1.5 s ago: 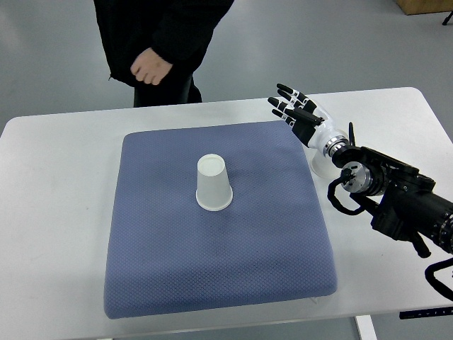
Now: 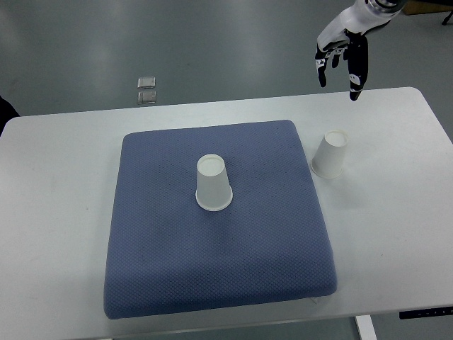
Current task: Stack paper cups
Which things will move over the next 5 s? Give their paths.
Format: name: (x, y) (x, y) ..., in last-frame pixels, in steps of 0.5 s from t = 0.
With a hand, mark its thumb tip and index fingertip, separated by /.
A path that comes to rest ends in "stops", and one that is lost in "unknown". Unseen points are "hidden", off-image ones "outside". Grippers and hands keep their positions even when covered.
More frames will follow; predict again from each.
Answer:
white paper cup: (330, 154) (330, 154) (330, 154) (330, 154) (331, 157) (332, 158) (345, 101) (343, 45) (229, 93) (218, 118) (216, 130)
black and white robot hand: (353, 99)/(323, 86) (347, 101)/(317, 83) (334, 123)/(318, 102) (333, 150)/(323, 128) (337, 158)/(326, 135) (337, 159)/(327, 139) (352, 100)/(338, 80) (353, 41)/(331, 20) (237, 90)/(212, 71) (227, 114)/(205, 95) (225, 126)/(203, 107)

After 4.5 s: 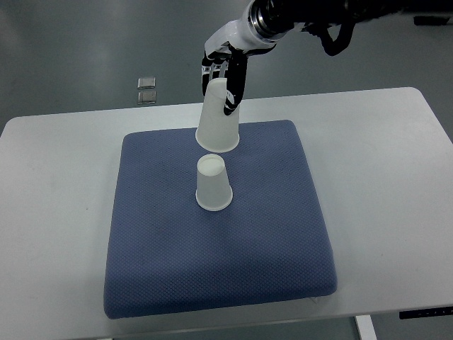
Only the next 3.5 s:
white paper cup: (218, 118) (216, 130) (213, 142) (212, 155) (213, 169) (213, 179) stops
black and white robot hand: (227, 114)/(205, 95) (225, 126)/(203, 107) (223, 139)/(202, 119) (222, 147)/(202, 128) (224, 151)/(204, 131) (224, 150)/(206, 130) (216, 118)/(208, 94) (256, 78)/(246, 62)

